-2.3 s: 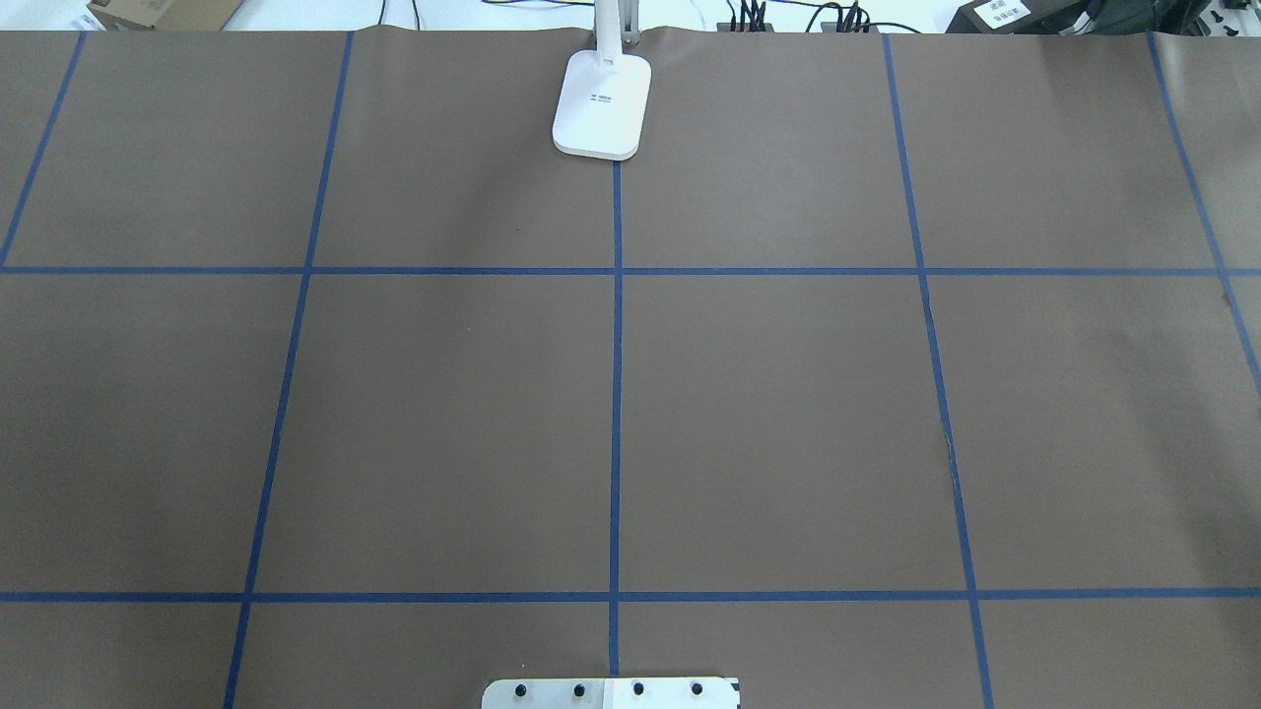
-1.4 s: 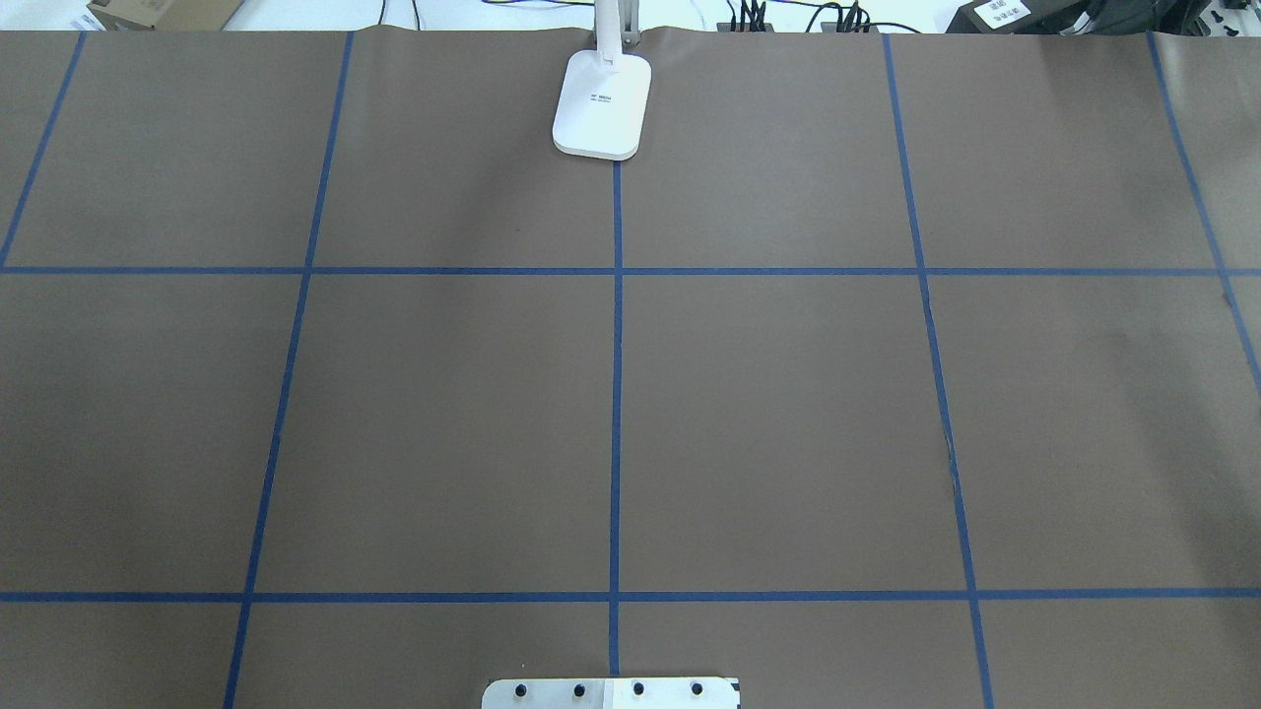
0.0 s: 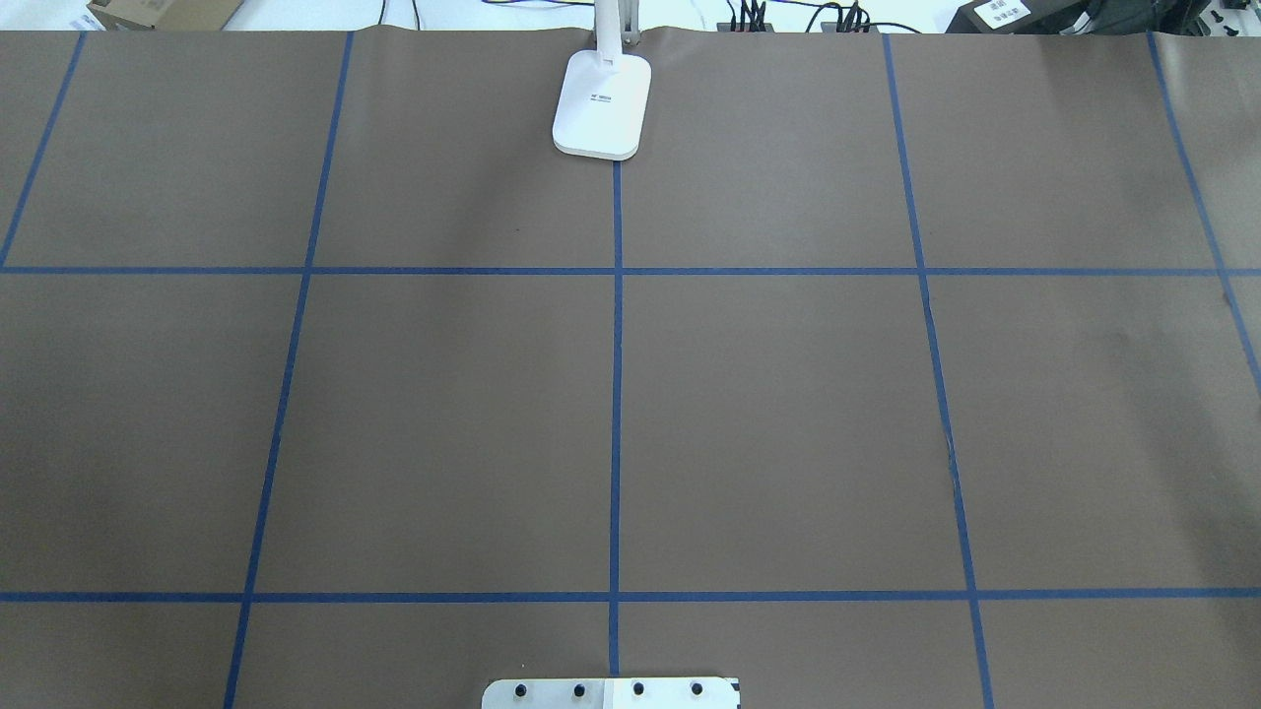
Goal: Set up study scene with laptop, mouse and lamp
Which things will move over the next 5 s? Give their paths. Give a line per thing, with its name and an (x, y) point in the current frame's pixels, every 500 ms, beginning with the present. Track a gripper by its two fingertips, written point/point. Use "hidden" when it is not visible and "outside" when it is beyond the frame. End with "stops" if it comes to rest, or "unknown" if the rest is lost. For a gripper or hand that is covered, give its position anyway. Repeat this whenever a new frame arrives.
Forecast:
grey laptop: hidden hidden hidden hidden hidden (4, 445) (49, 324) (171, 284) (282, 337) (338, 340) (385, 332)
robot's left gripper: outside outside outside outside outside outside outside outside (175, 210)/(177, 204) (288, 219)/(289, 214) (324, 202)/(325, 197)

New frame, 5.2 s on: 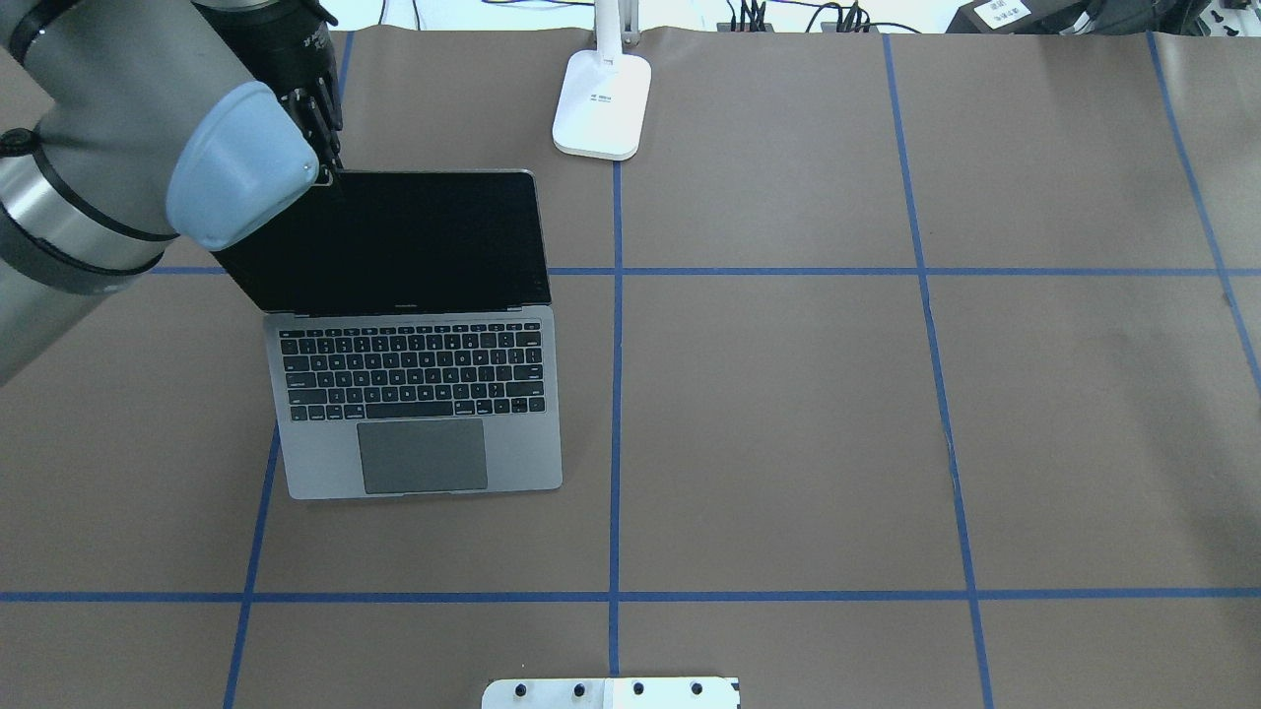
grey laptop: (400, 329) (425, 318) (436, 304) (439, 295) stops
robot's left gripper: (336, 197)/(338, 192) (370, 183)/(371, 179) (390, 170)/(391, 166) (400, 164)/(401, 160) (401, 163)/(402, 159) (386, 174)/(399, 123) (328, 182)/(351, 107) (241, 216)/(290, 140) (162, 258)/(242, 198) (105, 290)/(201, 249) (106, 292)/(203, 253)

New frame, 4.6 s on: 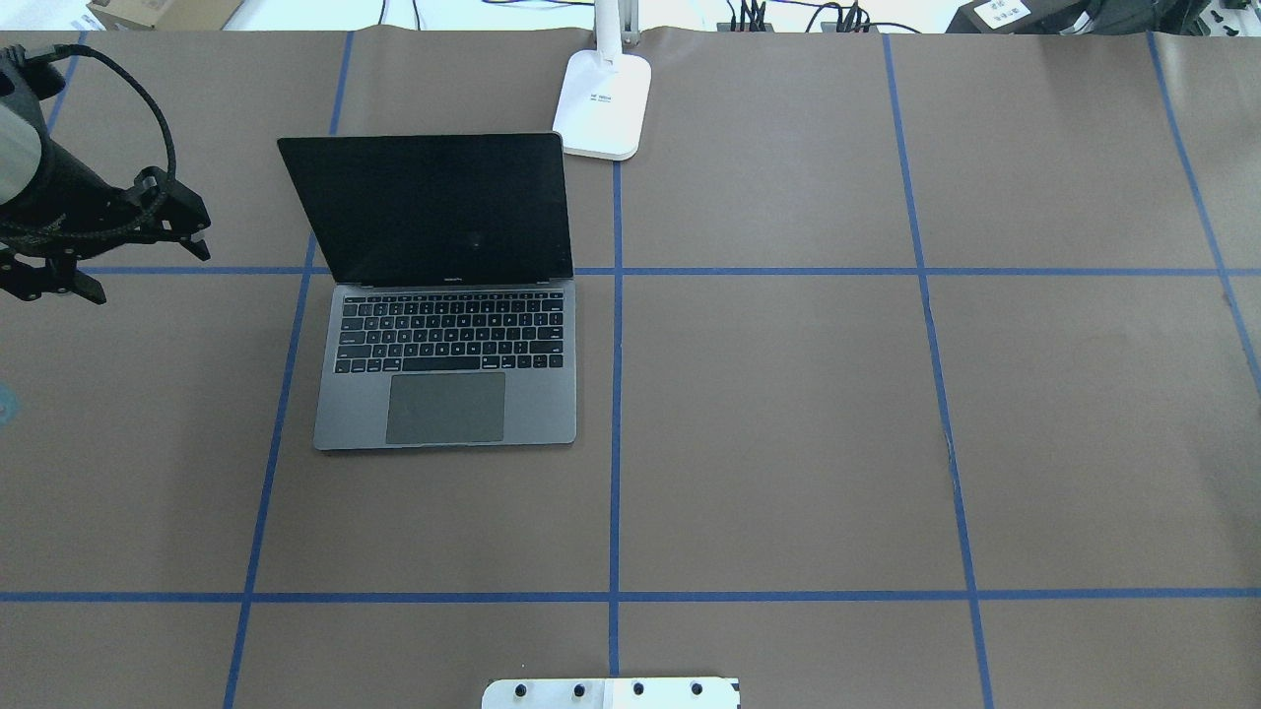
black mouse pad: hidden hidden hidden hidden hidden hidden hidden hidden hidden (1254, 548) (1195, 477)
robot's left gripper: (104, 291)/(201, 252) (107, 292)/(203, 253) (113, 288)/(209, 250) (120, 285)/(216, 246) (123, 282)/(219, 244) (127, 278)/(223, 240) (126, 277)/(222, 239) (126, 277)/(222, 239) (133, 273)/(228, 236) stops
robot's right gripper: outside outside outside outside outside outside outside outside outside outside (1254, 471)/(1255, 471)

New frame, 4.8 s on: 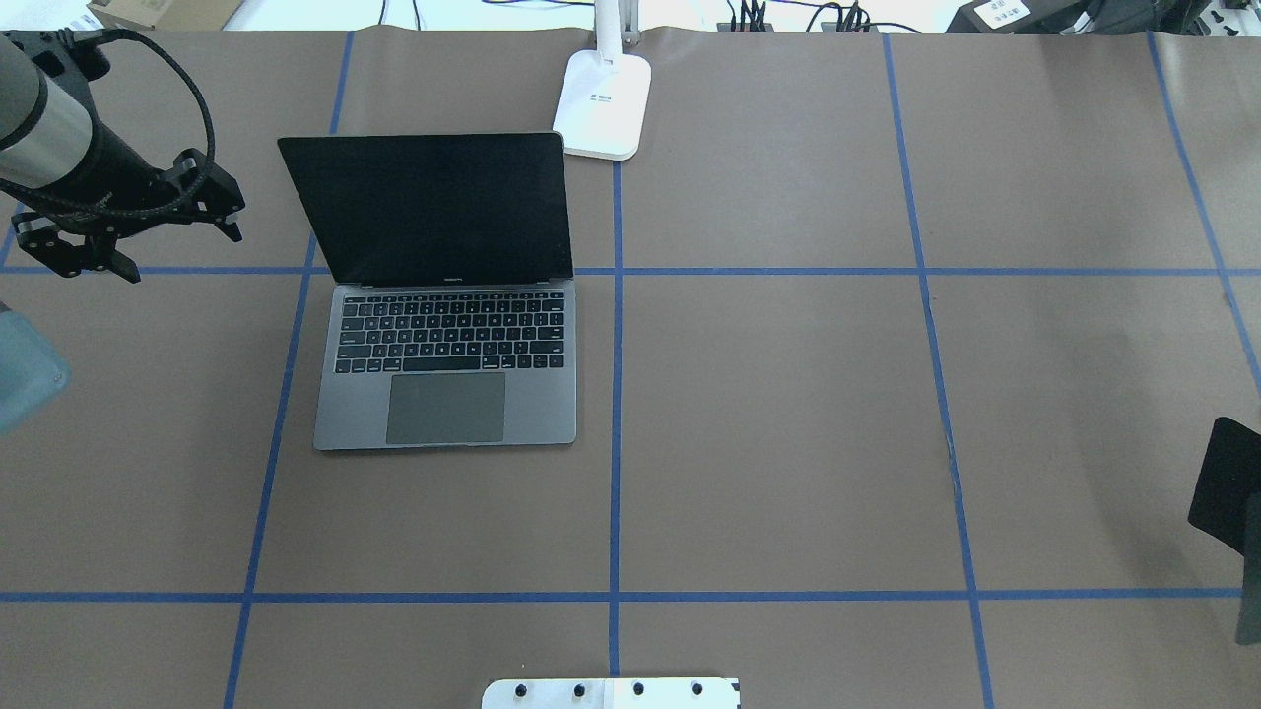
black mouse pad: (1237, 512) (1150, 440) (1021, 410) (901, 416) (844, 419) (821, 409) (771, 410) (729, 414) (719, 412) stops
robot's left gripper: (138, 271)/(232, 234) (130, 274)/(225, 244) (105, 272)/(202, 259) (86, 270)/(177, 259) (78, 266)/(169, 255) stops
robot's right gripper: outside (1195, 412)/(1195, 412) (1011, 360)/(1011, 360) (899, 377)/(899, 377) (839, 378)/(840, 378) (787, 363)/(787, 363) (721, 359)/(722, 359) (683, 358)/(683, 358) (680, 352)/(680, 352) (677, 349)/(678, 349) (663, 338)/(683, 339)

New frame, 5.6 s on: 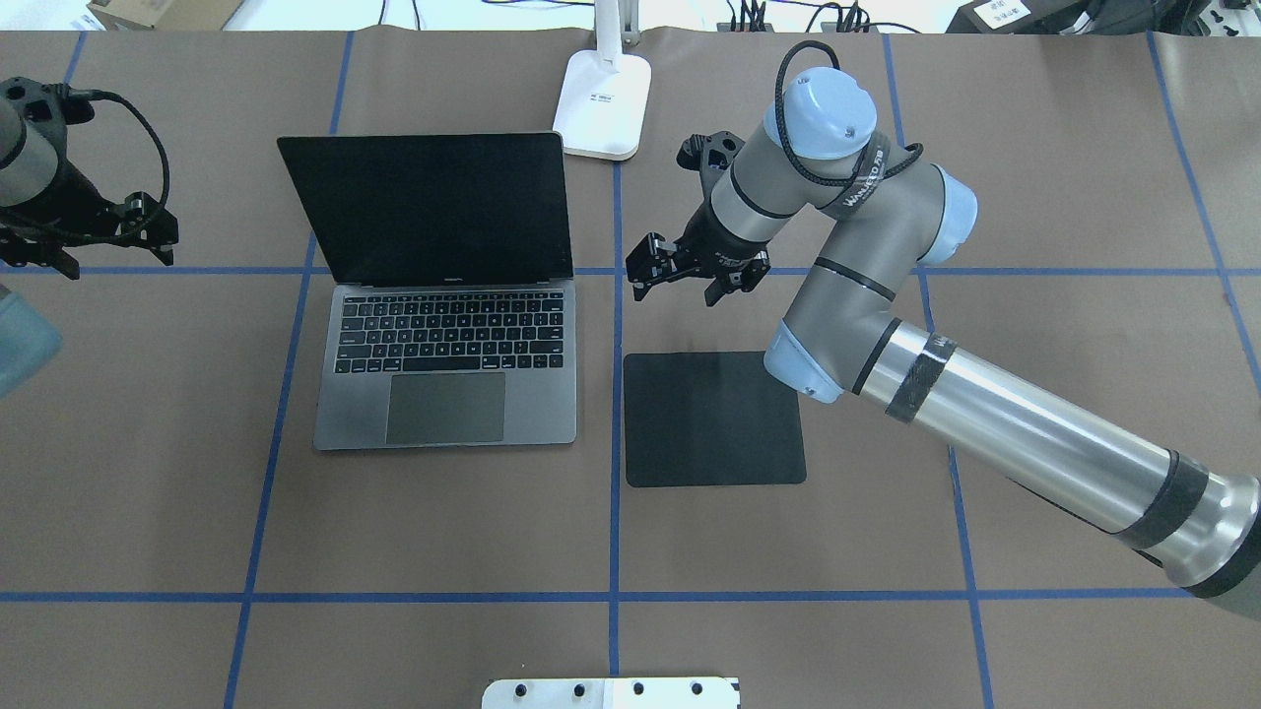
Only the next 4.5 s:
robot's left gripper: (77, 270)/(165, 258) (58, 285)/(145, 274) outside/(16, 380) outside outside outside outside outside outside outside
robot's right gripper: (643, 294)/(708, 299) (728, 228)/(793, 241) (834, 212)/(902, 222) (890, 234)/(960, 241) (926, 266)/(995, 269) (936, 275)/(1006, 277) (942, 280)/(1012, 283) stops

